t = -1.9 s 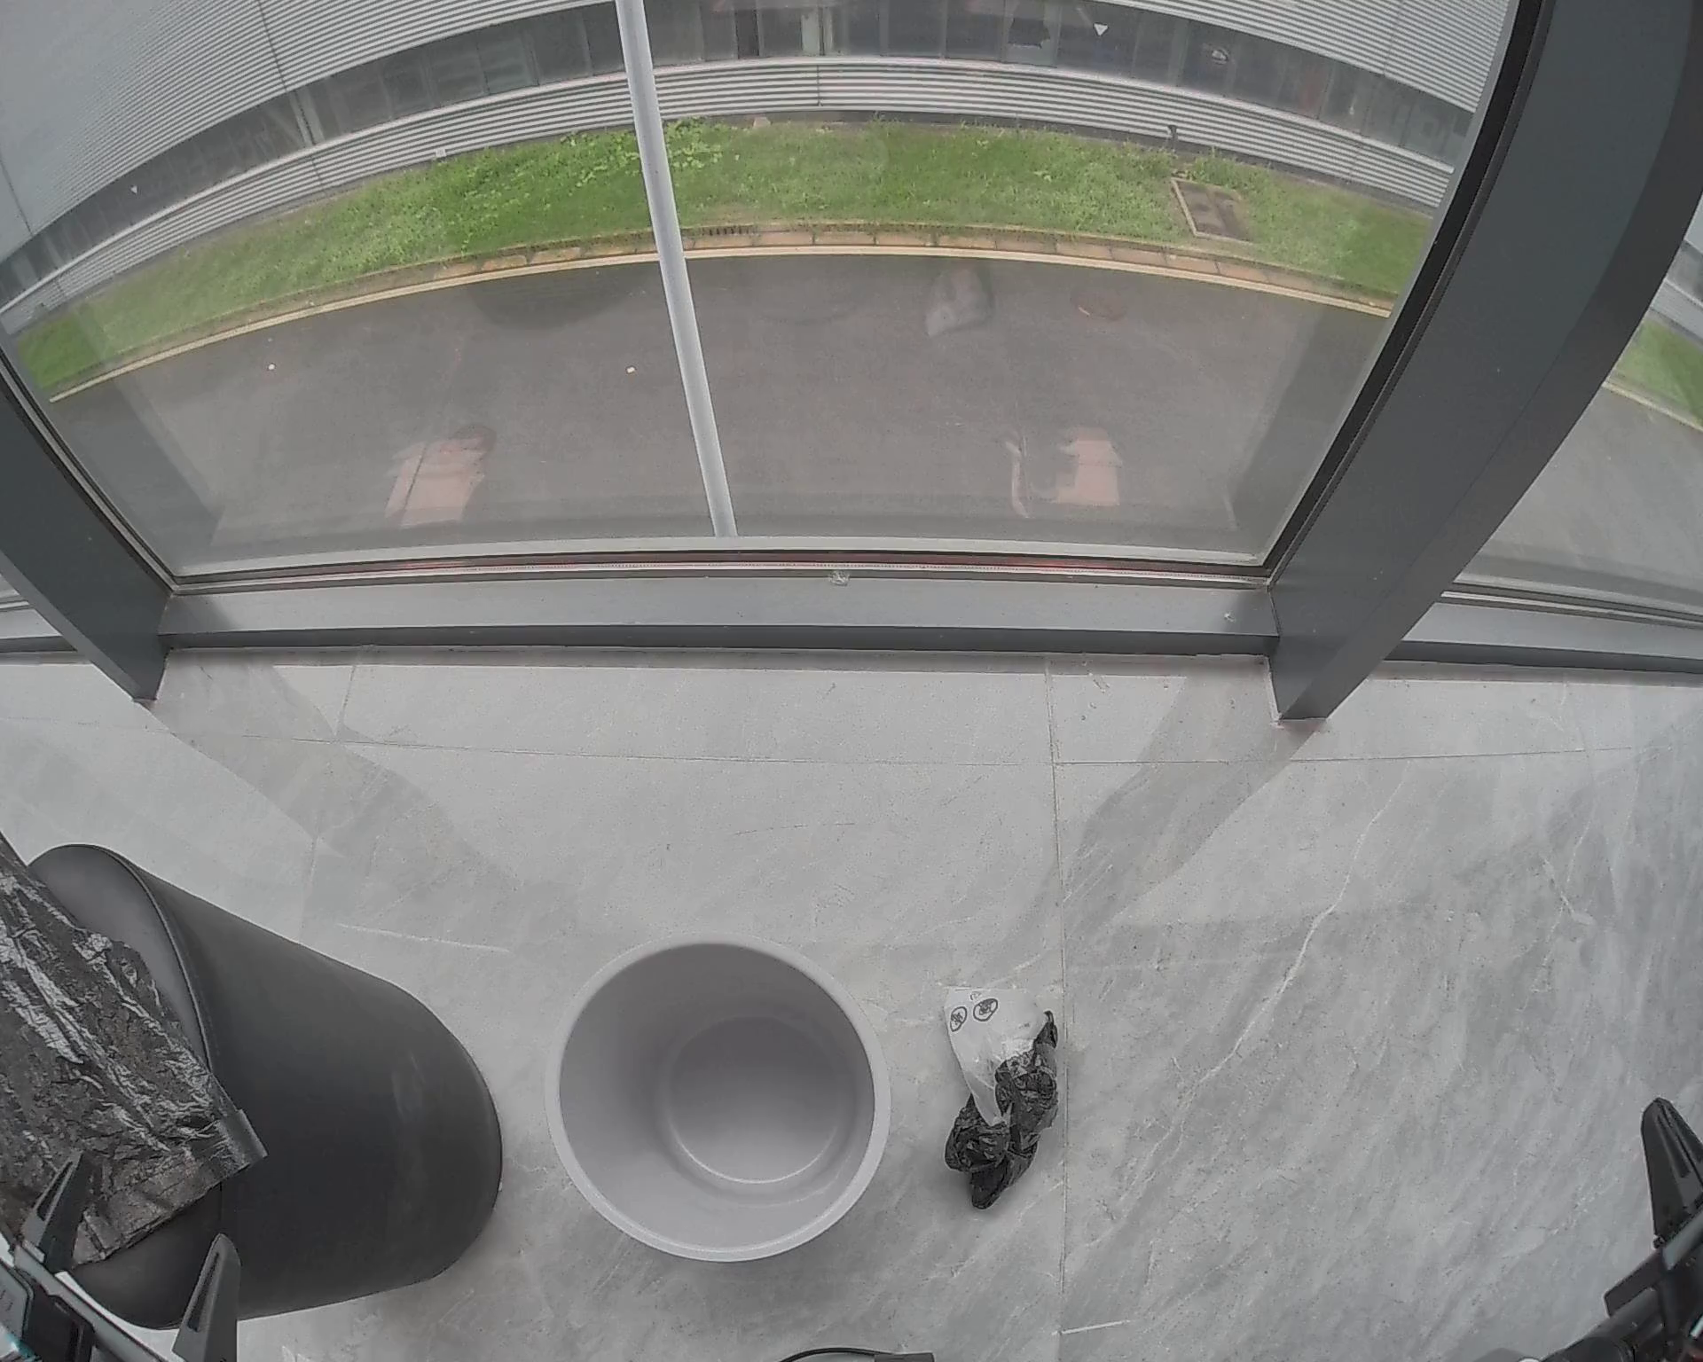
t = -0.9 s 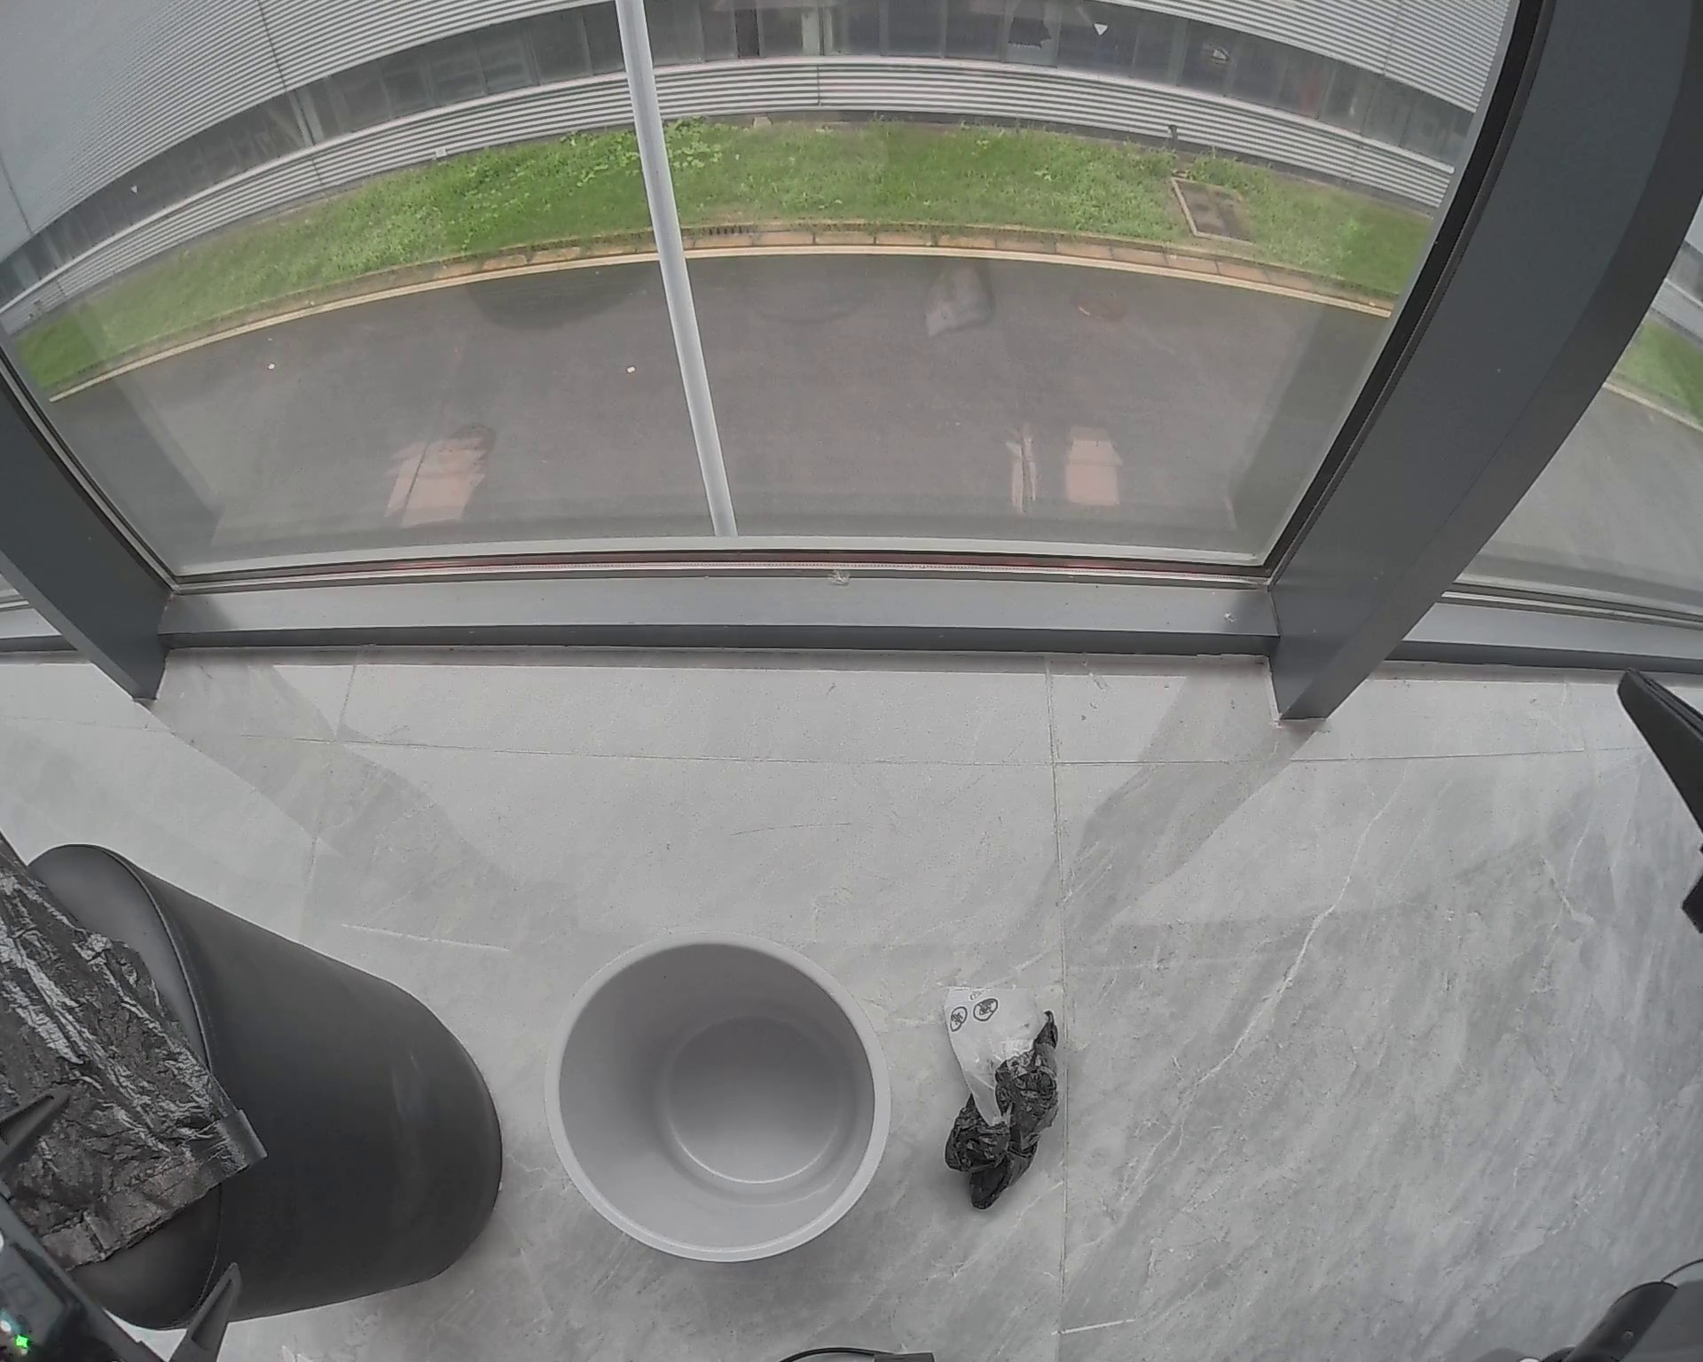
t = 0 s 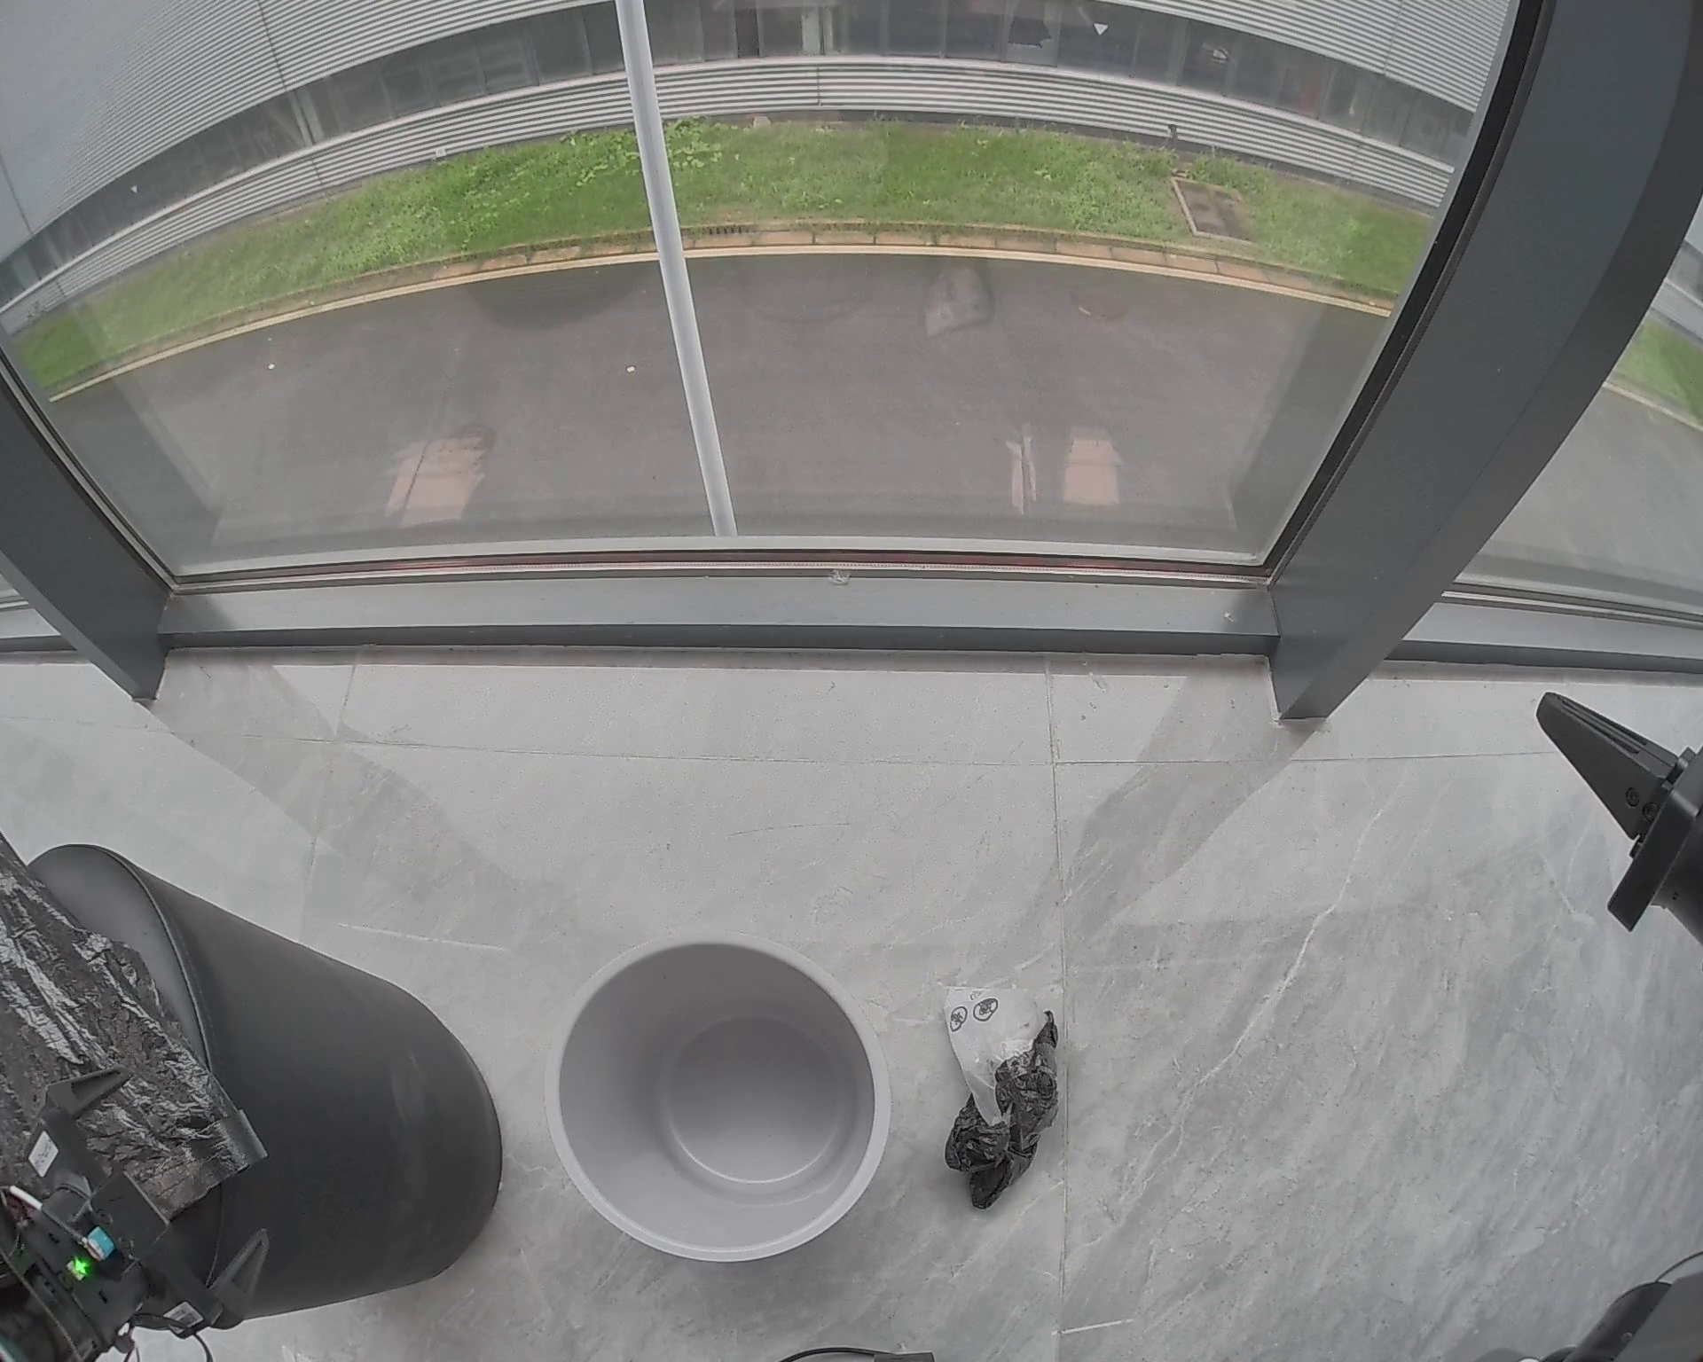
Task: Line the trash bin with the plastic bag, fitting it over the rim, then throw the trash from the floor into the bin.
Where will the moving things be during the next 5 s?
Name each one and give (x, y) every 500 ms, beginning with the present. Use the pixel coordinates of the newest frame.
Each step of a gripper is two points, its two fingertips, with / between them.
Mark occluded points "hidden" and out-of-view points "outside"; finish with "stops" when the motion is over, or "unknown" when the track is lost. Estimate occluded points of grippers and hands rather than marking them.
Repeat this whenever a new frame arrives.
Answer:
black plastic bag: (90, 1072) (90, 1072) (90, 1072) (84, 1056) (112, 984) (271, 785) (441, 633) (558, 569) (578, 527) (580, 510) (552, 497)
robot's left gripper: (135, 1081)/(260, 1232) (142, 1053)/(262, 1199) (161, 1074)/(249, 1182) (198, 1116)/(204, 1122) (168, 968)/(173, 969) (168, 520)/(169, 512) (363, 349)/(365, 337) (415, 344)/(418, 332) (410, 339)/(412, 326) (406, 329)/(409, 316) (402, 323)/(405, 310)
robot's right gripper: (1550, 704)/(1553, 703) (1546, 707)/(1549, 705) (1546, 707)/(1550, 705) (1546, 708)/(1549, 706) (1552, 698)/(1555, 697) (1405, 544)/(1410, 545) (968, 664)/(976, 662) (848, 764)/(856, 761) (708, 907)/(870, 832) (697, 986)/(885, 887) (609, 871)/(786, 789)

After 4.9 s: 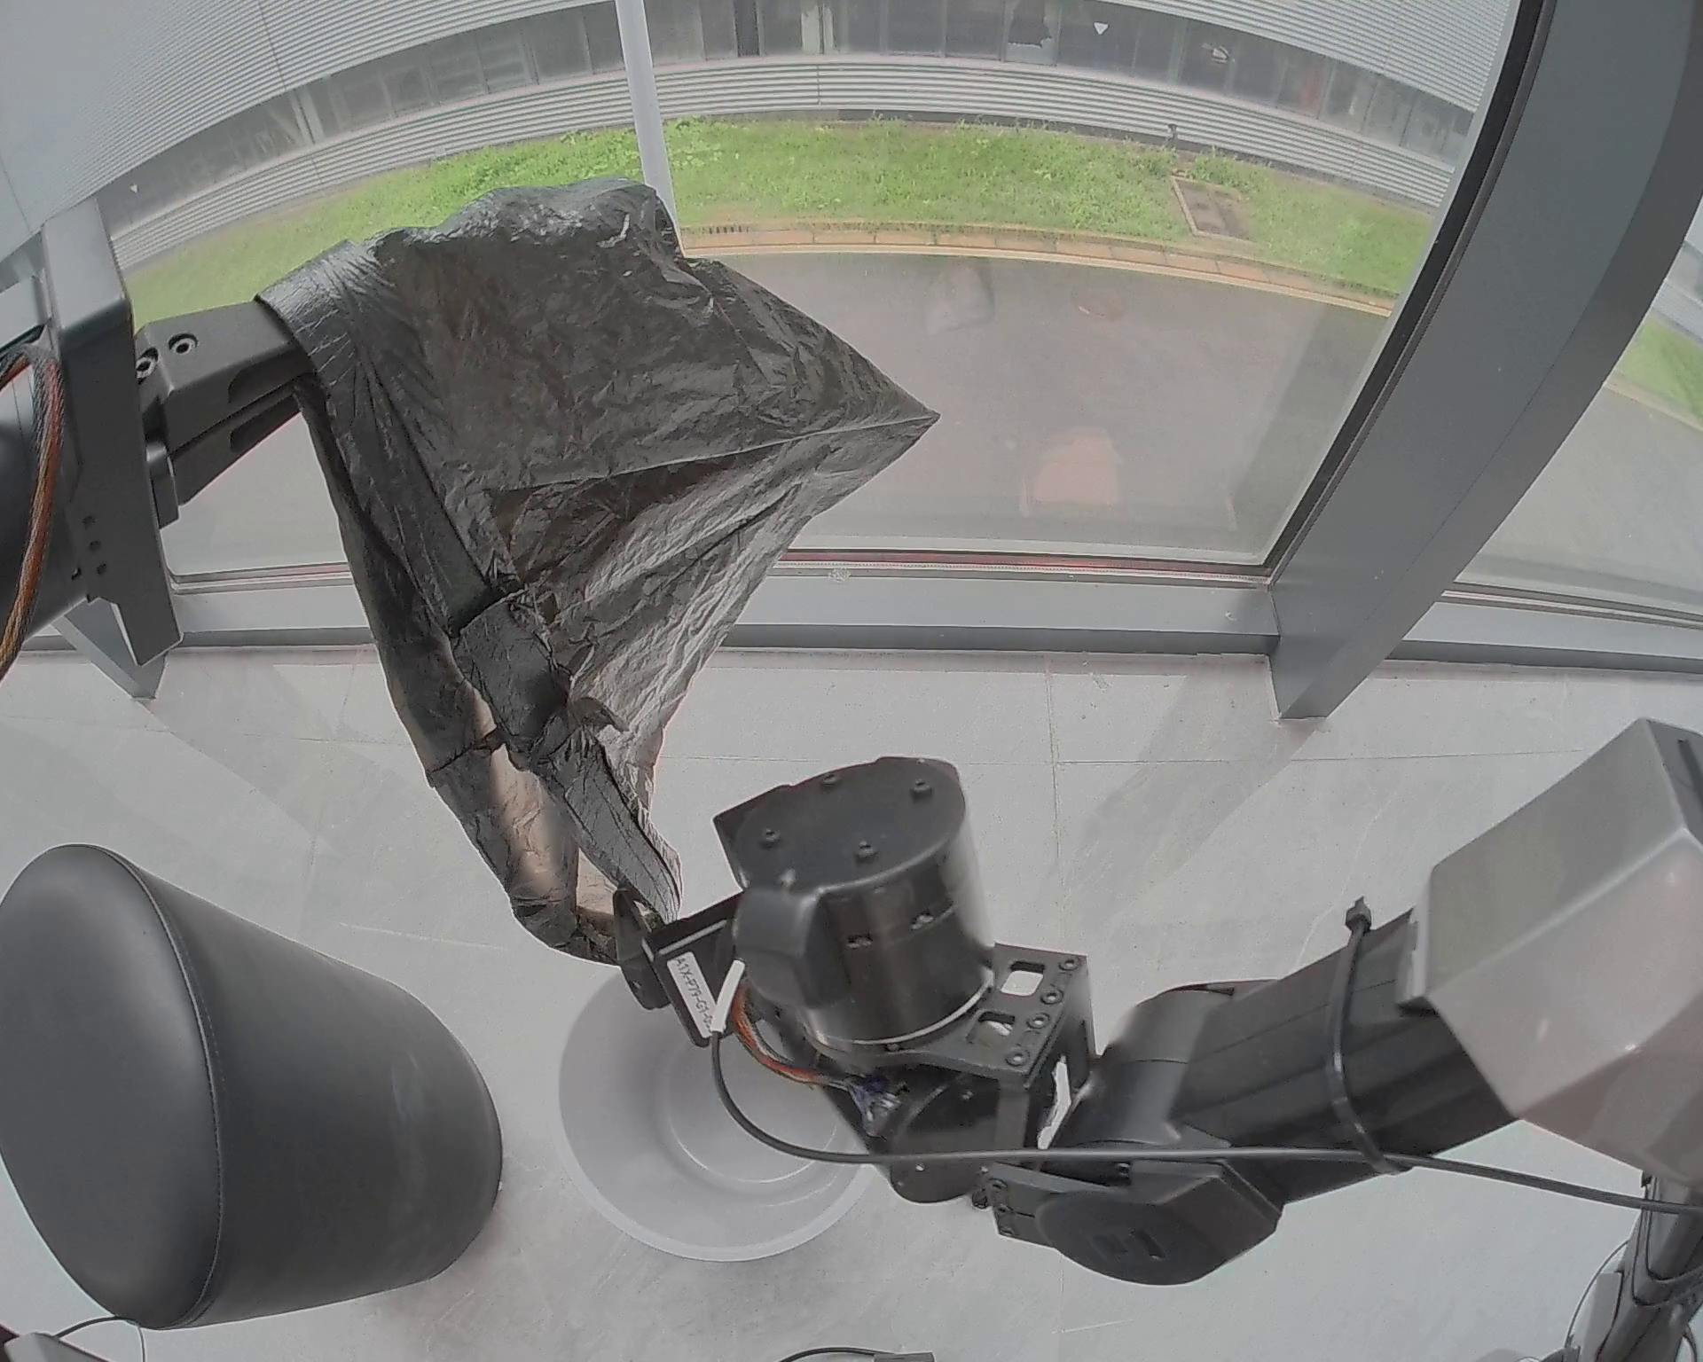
black plastic bag: (559, 497) (527, 497) (546, 530) (607, 732) (617, 947) (610, 994) (576, 1049) (572, 1085) (620, 1076) (657, 1047) (656, 1016)
robot's left gripper: (404, 324)/(406, 311) (383, 321)/(385, 307) (387, 328)/(388, 314) (375, 545)/(377, 536) (313, 697)/(315, 690) (290, 768)/(292, 761) (273, 821)/(276, 816) (280, 847)/(282, 842) (345, 853)/(348, 847) (422, 879)/(425, 874) (462, 881)/(465, 876)
robot's right gripper: (630, 890)/(810, 807) (608, 885)/(768, 806) (694, 875)/(731, 858) (749, 1066)/(754, 1061) (778, 1296)/(782, 1290) outside outside outside (836, 1289)/(839, 1284) (830, 1219)/(833, 1215) (790, 1124)/(794, 1120)

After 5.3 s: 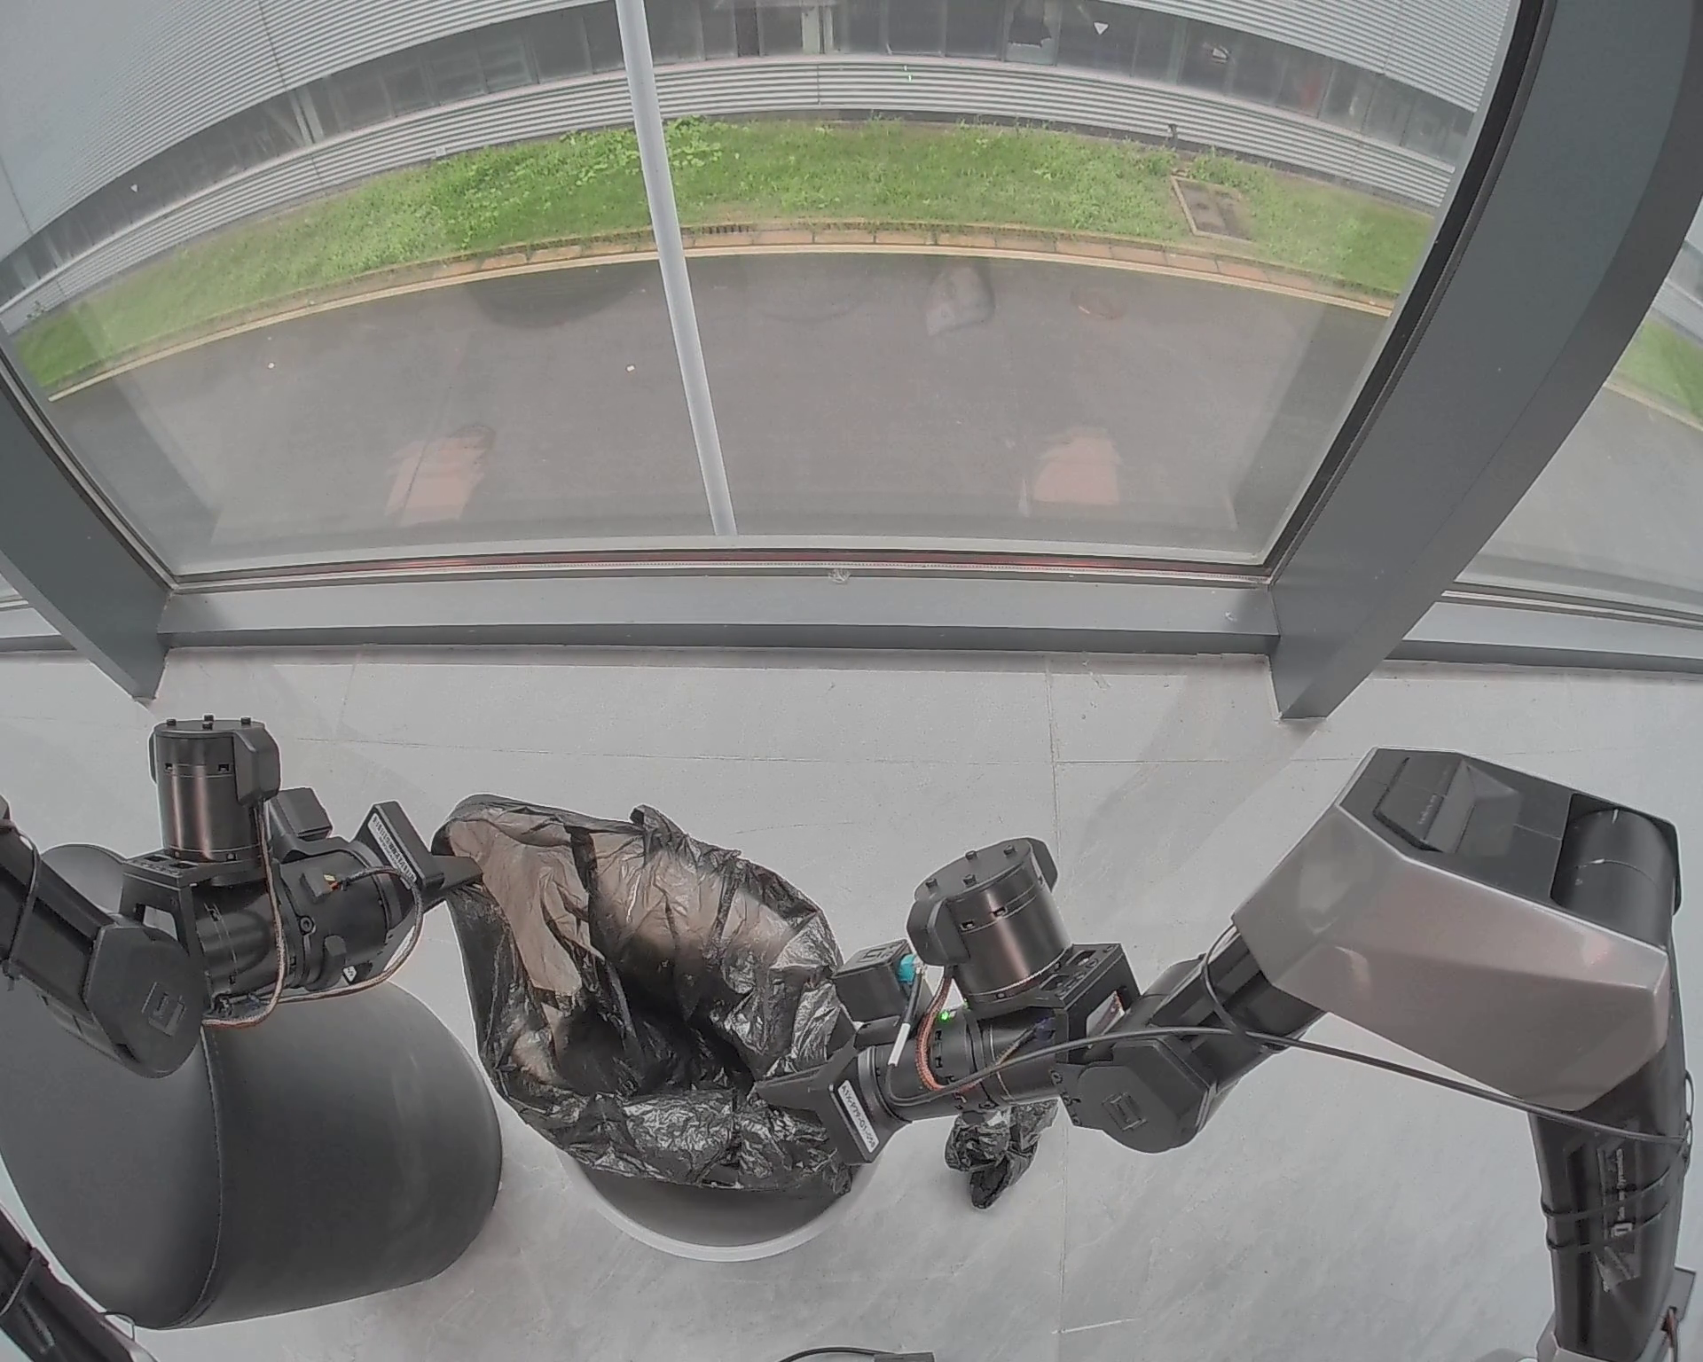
black plastic bag: (655, 995) (676, 1013) (699, 1049) (713, 1074) (713, 1085) (711, 1092) (713, 1095) (709, 1092) (697, 1093) stops
robot's left gripper: (478, 878)/(481, 873) (507, 936)/(510, 932) (529, 990)/(532, 986) (543, 1035)/(546, 1031) (540, 1054)/(544, 1051) (537, 1056)/(541, 1053) (527, 1045)/(530, 1042) (527, 1045)/(530, 1042) (504, 1067)/(508, 1065) stops
robot's right gripper: (766, 1090)/(770, 1086) (823, 1109)/(827, 1105) (859, 1140)/(863, 1136) (871, 1157)/(875, 1153) (871, 1181)/(893, 1154) (855, 1152)/(953, 1061) (779, 998)/(895, 919) (739, 981)/(852, 907) (752, 967)/(868, 895) (739, 991)/(855, 913) (694, 995)/(805, 904)

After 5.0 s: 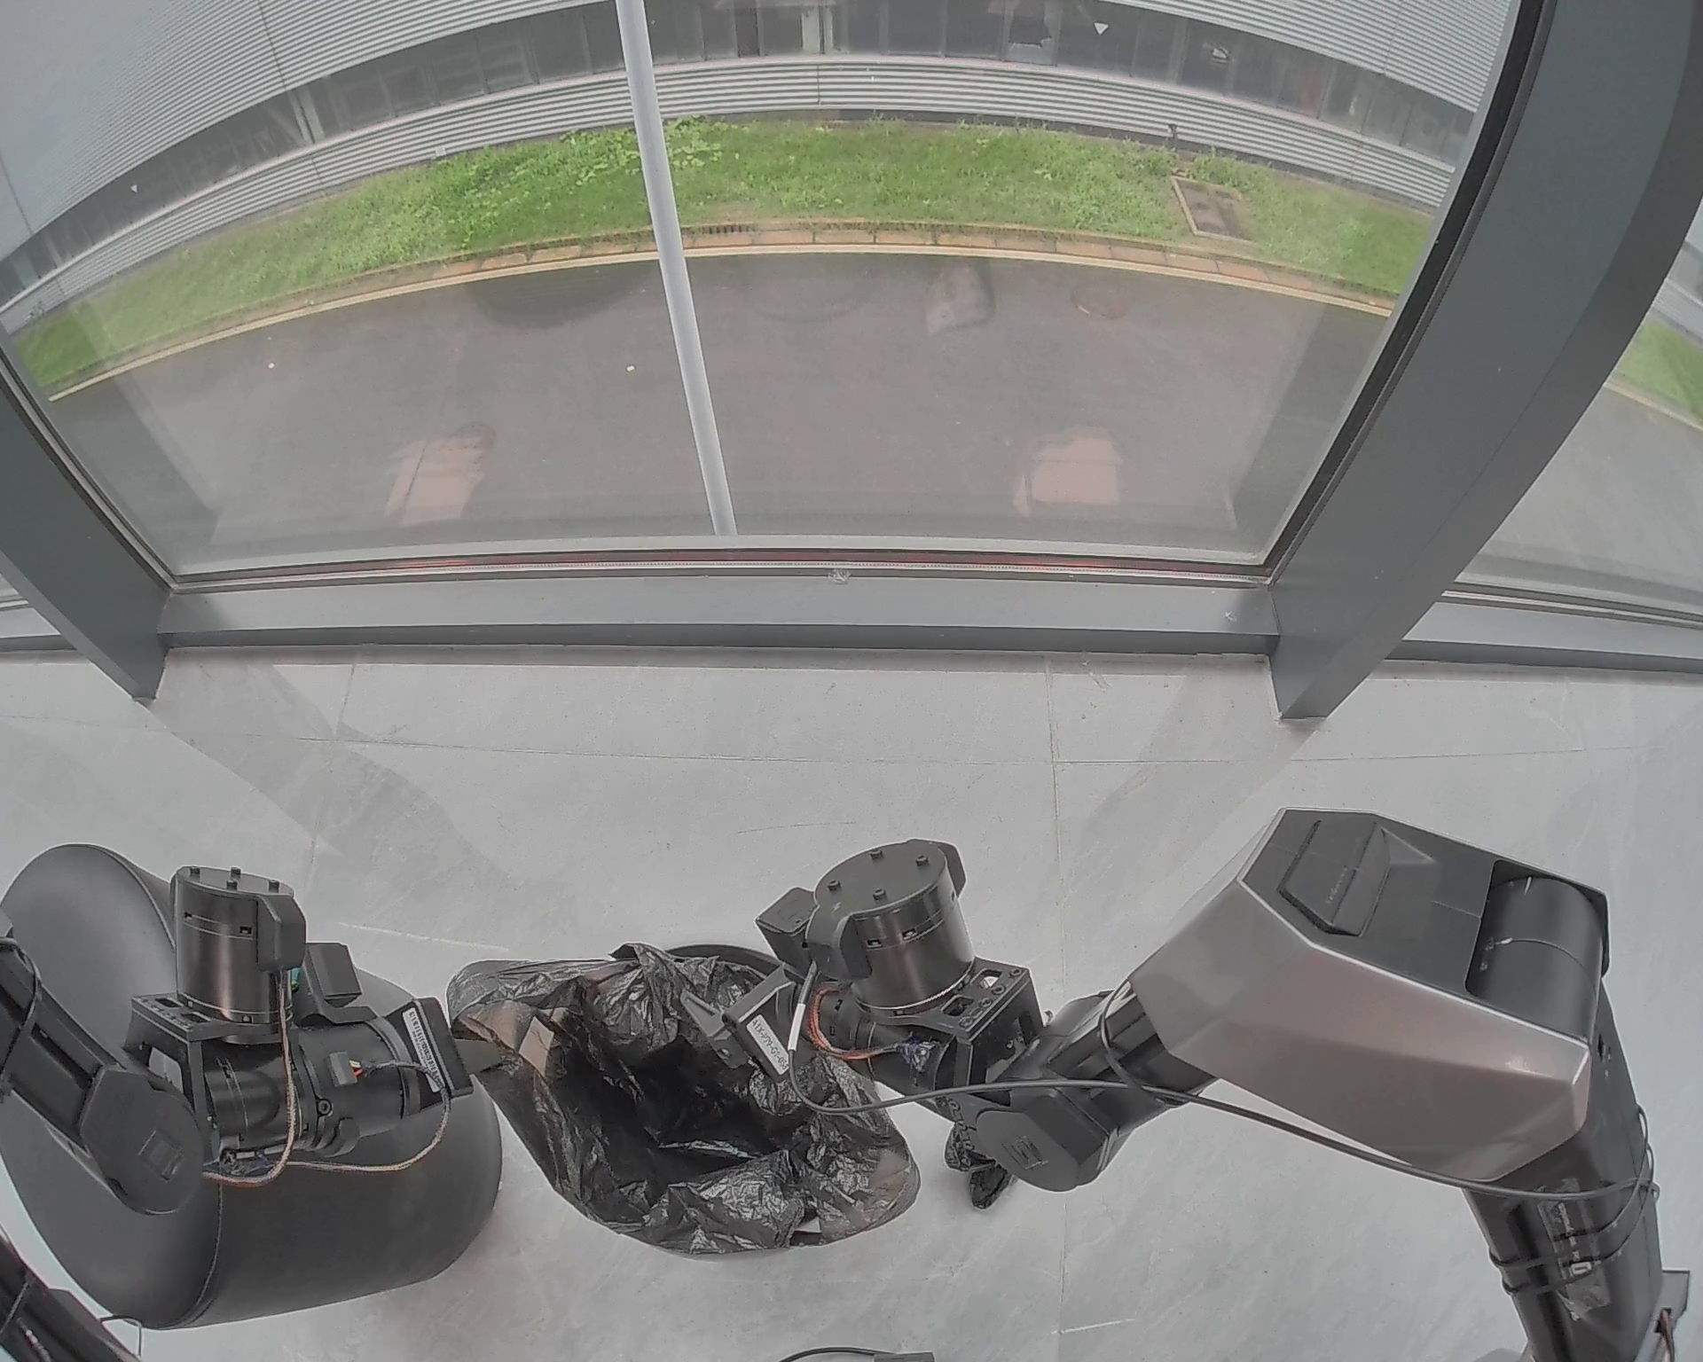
robot's right gripper: (694, 995)/(805, 904) (689, 1015)/(795, 923) (701, 1035)/(806, 938) (677, 1052)/(772, 944) (657, 1026)/(744, 916) (640, 1030)/(725, 923) (690, 990)/(694, 986) (739, 937)/(743, 932) (738, 931)/(743, 926) (809, 972)/(813, 968) (848, 968)/(853, 963)

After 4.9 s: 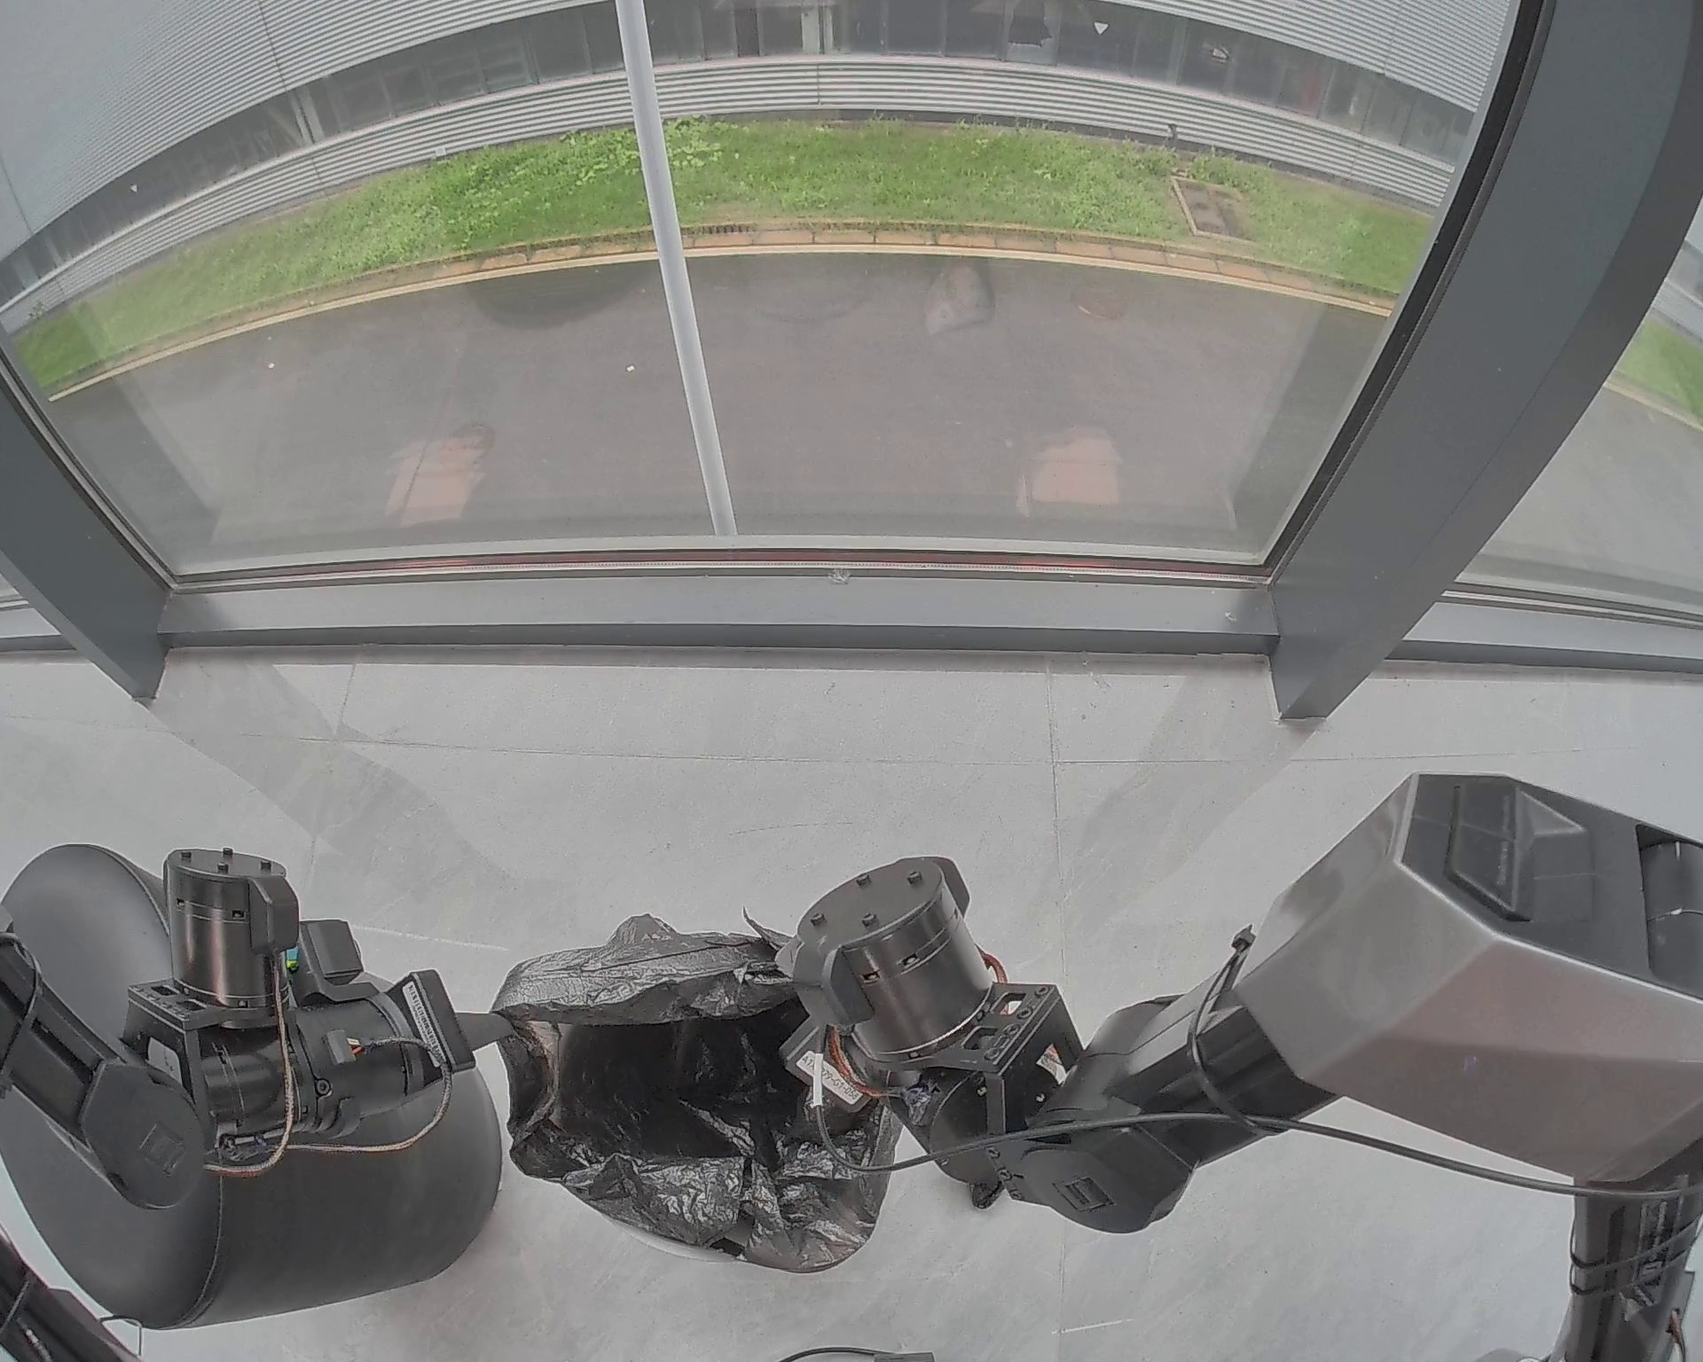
robot's left gripper: (507, 1031)/(511, 1029) (504, 1059)/(508, 1056) (503, 1087)/(507, 1085) (510, 1077)/(514, 1075) (512, 1078)/(516, 1076) (512, 1073)/(517, 1071) (547, 1015)/(551, 1013) (571, 1010)/(605, 998) (516, 1030)/(637, 1050) (511, 1014)/(630, 1030) (447, 982)/(559, 982)
robot's right gripper: (838, 959)/(842, 954) (867, 970)/(872, 964) (862, 1005)/(867, 1000) (855, 967)/(860, 963) (827, 973)/(865, 940) (760, 983)/(884, 887) (766, 918)/(911, 832) (816, 886)/(963, 809) stops

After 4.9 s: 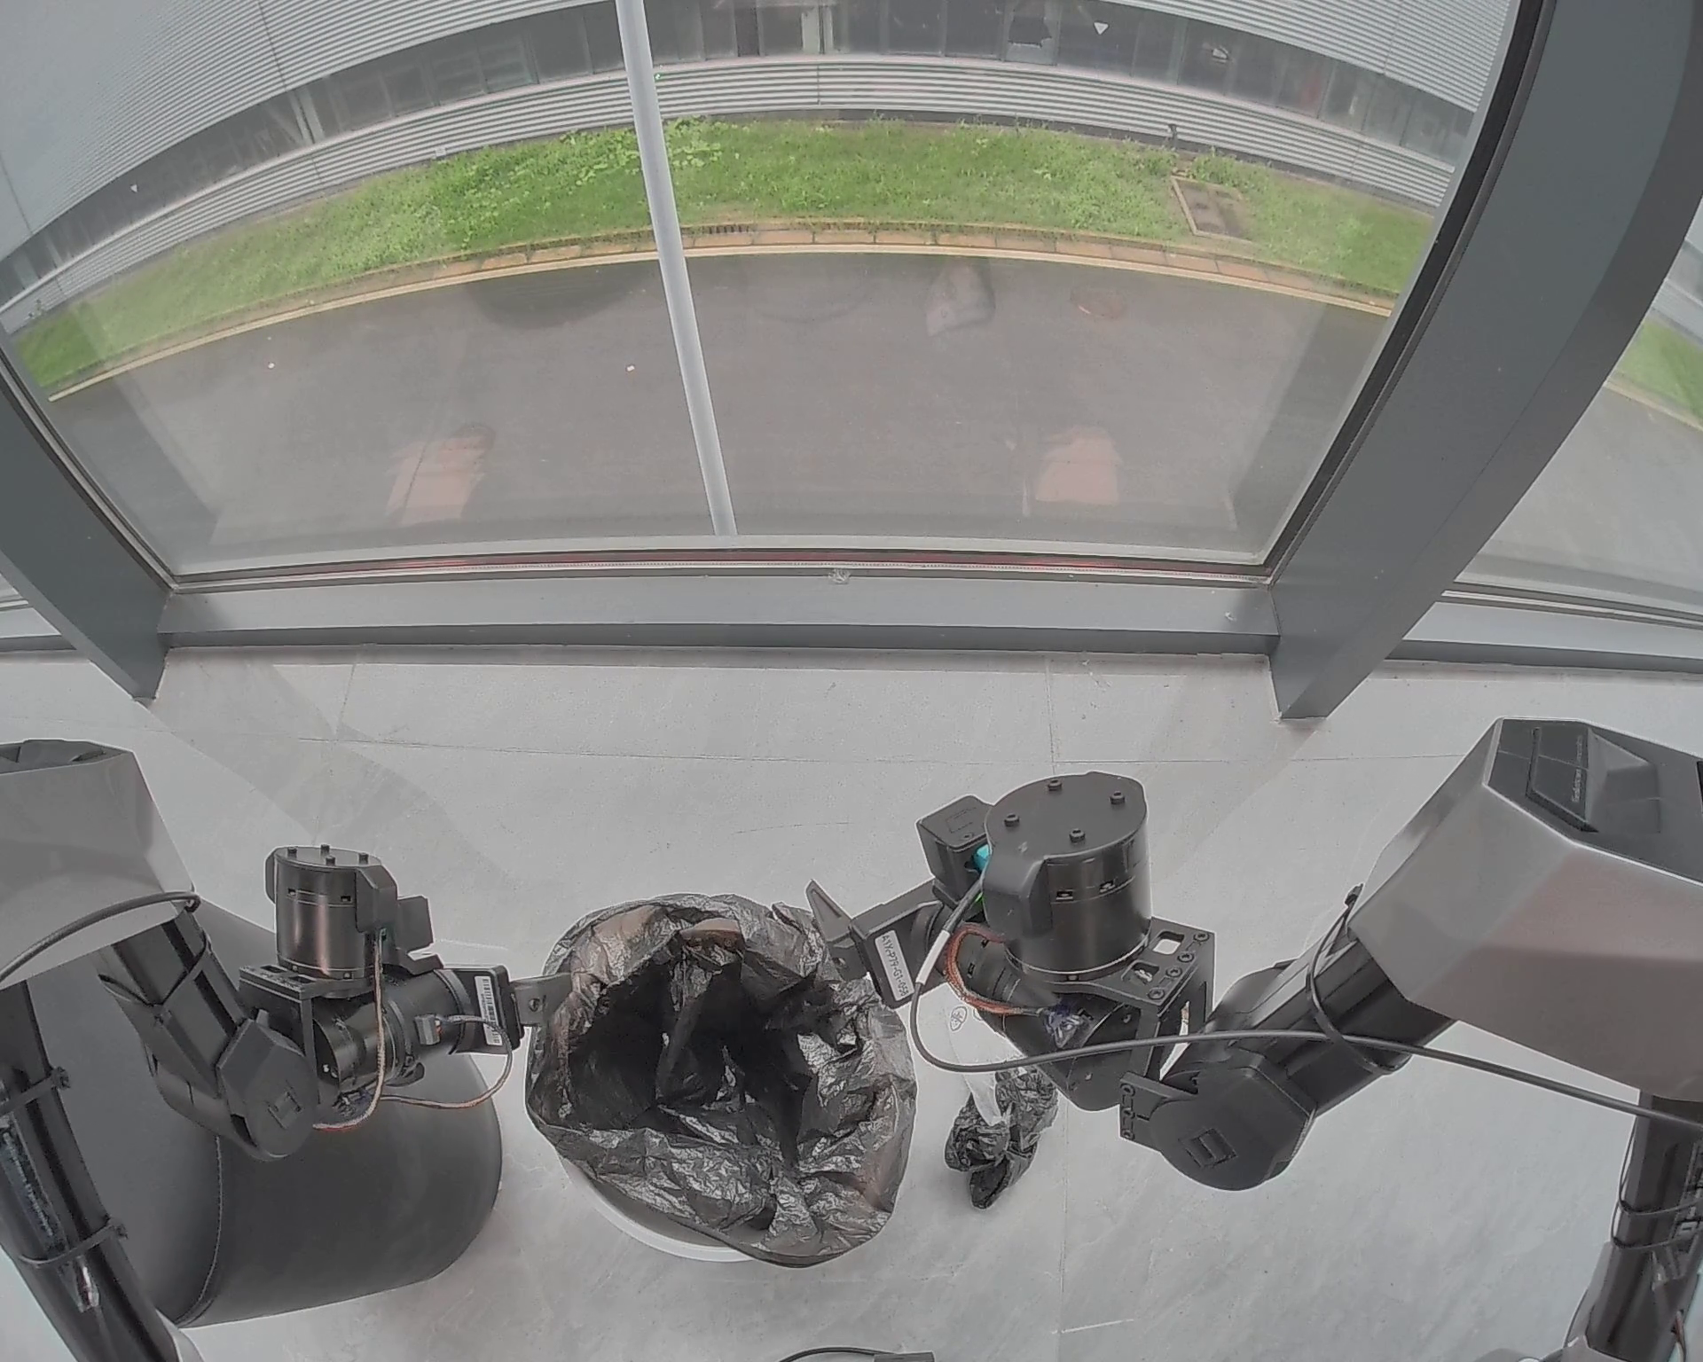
robot's left gripper: (454, 982)/(567, 984) (423, 987)/(532, 985) (444, 1003)/(549, 1003) (451, 1039)/(553, 1035) (437, 1016)/(543, 1008) (438, 1118)/(545, 1120) (514, 1108)/(626, 1105) (522, 1116)/(635, 1114) stops
robot's right gripper: (820, 887)/(966, 814) (818, 887)/(963, 814) (818, 890)/(963, 818) (817, 896)/(960, 823) (817, 895)/(961, 822) (814, 901)/(958, 827) (819, 913)/(962, 839) (795, 998)/(920, 913) (798, 1039)/(912, 958) (816, 1024)/(928, 948) (836, 984)/(949, 911)

